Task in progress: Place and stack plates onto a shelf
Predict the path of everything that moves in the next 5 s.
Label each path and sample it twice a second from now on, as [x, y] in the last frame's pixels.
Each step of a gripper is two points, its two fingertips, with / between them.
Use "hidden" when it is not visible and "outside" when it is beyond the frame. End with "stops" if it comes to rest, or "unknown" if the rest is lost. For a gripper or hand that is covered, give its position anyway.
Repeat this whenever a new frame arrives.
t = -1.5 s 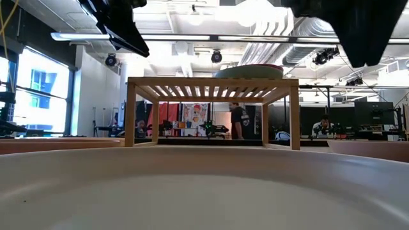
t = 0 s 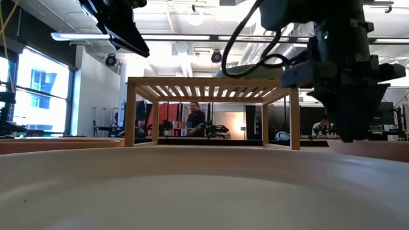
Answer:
pink plate: [380, 150] [378, 144] [376, 138] [368, 123] [351, 95] [335, 67] [317, 52] [298, 51] [277, 55] [256, 58] [248, 60]
robot's left gripper: [149, 55]/[148, 52] [149, 56]/[148, 53] [149, 56]/[148, 53] [149, 56]/[148, 53] [147, 57]/[146, 54] [148, 57]/[147, 54] [148, 58]/[149, 56] [149, 62]/[151, 60] [149, 65]/[151, 64] stops
robot's right gripper: [350, 144]/[359, 142] [362, 159]/[370, 156] [378, 157]/[378, 157] [352, 103]/[352, 103] [340, 67]/[340, 67] [306, 43]/[306, 43] [296, 33]/[296, 33] [262, 32]/[262, 32] [256, 32]/[256, 32] [256, 49]/[256, 49] [257, 52]/[257, 52]

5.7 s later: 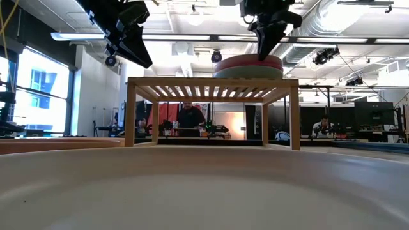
robot's left gripper: [149, 67]/[151, 65] [149, 67]/[151, 65] [149, 67]/[151, 65] [149, 67]/[151, 65] [149, 67]/[151, 65] [128, 73]/[129, 69] [114, 63]/[113, 58] [103, 57]/[103, 50] [92, 50]/[91, 42] [95, 51]/[94, 43] [95, 51]/[94, 43]
robot's right gripper: [260, 61]/[260, 61] [258, 61]/[258, 61] [252, 59]/[250, 59] [255, 55]/[252, 55] [269, 47]/[269, 49] [279, 28]/[284, 34] [317, 19]/[329, 28] outside outside outside outside

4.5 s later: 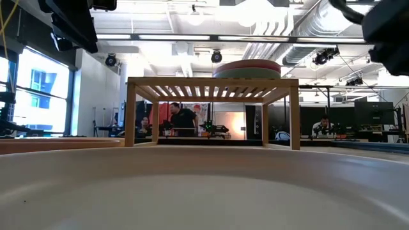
purple plate: hidden hidden hidden hidden [400, 66] [376, 50] [344, 47] [313, 45] [286, 46] [262, 49] [247, 55]
robot's left gripper: [95, 51]/[94, 43] [95, 51]/[94, 43] [95, 51]/[95, 44] [97, 52]/[97, 44] [99, 52]/[99, 45] [104, 53]/[103, 46] [115, 50]/[115, 44] [122, 46]/[123, 39] [127, 50]/[130, 44] [130, 53]/[133, 47] [130, 53]/[134, 47]
robot's right gripper: outside outside outside outside outside [342, 26]/[342, 26] [301, 26]/[301, 26] [290, 23]/[290, 23] [270, 31]/[270, 31] [260, 34]/[260, 34] [262, 51]/[262, 51]

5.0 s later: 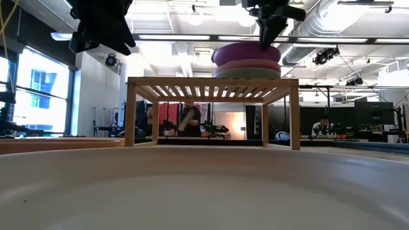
purple plate: [247, 55] [246, 59] [246, 62] stops
robot's left gripper: [130, 53]/[134, 47] [130, 53]/[134, 47] [130, 53]/[134, 47] [130, 53]/[134, 47] [130, 53]/[134, 47] [112, 67]/[116, 62] [84, 94]/[87, 93] [75, 115]/[76, 116] [56, 128]/[56, 130] [60, 127]/[60, 129] [71, 131]/[70, 133]
robot's right gripper: [262, 51]/[262, 51] [262, 55]/[262, 55] [262, 63]/[262, 63] [262, 62]/[261, 62] [262, 56]/[257, 55] [263, 43]/[259, 40] [267, 28]/[266, 28] stops

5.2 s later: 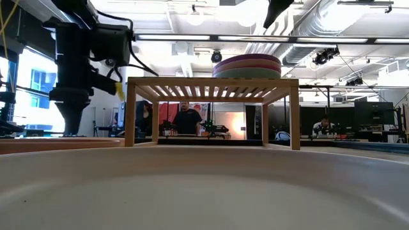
light orange plate: [88, 141] [91, 136] [91, 141] [91, 142] [91, 141] [97, 116] [105, 88] [120, 61] [154, 49] [173, 64] [178, 68]
robot's left gripper: [76, 132]/[75, 134] [83, 140]/[82, 142] [82, 145]/[81, 148] [85, 147]/[84, 148] [85, 146]/[85, 146] [86, 126]/[86, 126] [96, 95]/[96, 95] [129, 50]/[129, 50] [155, 45]/[155, 45] [165, 64]/[165, 64] [163, 67]/[163, 67]
robot's right gripper: [265, 28]/[265, 28] [265, 28]/[265, 28] [265, 28]/[265, 28] [263, 27]/[263, 27] [263, 27]/[263, 27] [263, 27]/[263, 27] [260, 25]/[260, 26] [259, 25]/[260, 25] [256, 23]/[259, 25] [262, 26]/[268, 29] [262, 26]/[268, 29]

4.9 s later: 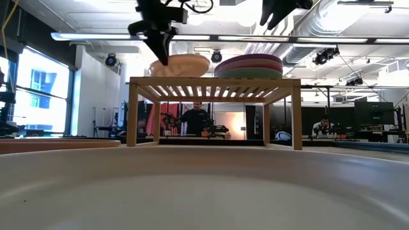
light orange plate: [179, 66] [177, 71] [175, 75] stops
robot's left gripper: [166, 65]/[166, 65] [161, 75]/[161, 75] [163, 75]/[162, 76] [164, 74]/[161, 74] [163, 71]/[161, 72] [154, 45]/[154, 45] [138, 25]/[138, 23] [116, 19]/[115, 16] [91, 47]/[90, 44] [91, 51]/[91, 48] [88, 48]/[88, 45]
robot's right gripper: [262, 26]/[268, 29] [262, 26]/[268, 29] [262, 26]/[268, 29] [262, 24]/[268, 28] [263, 13]/[269, 19] [267, 10]/[274, 18] [264, 39]/[272, 46] [257, 78]/[263, 85] [242, 101]/[247, 108] [236, 99]/[239, 106] [223, 128]/[227, 133]

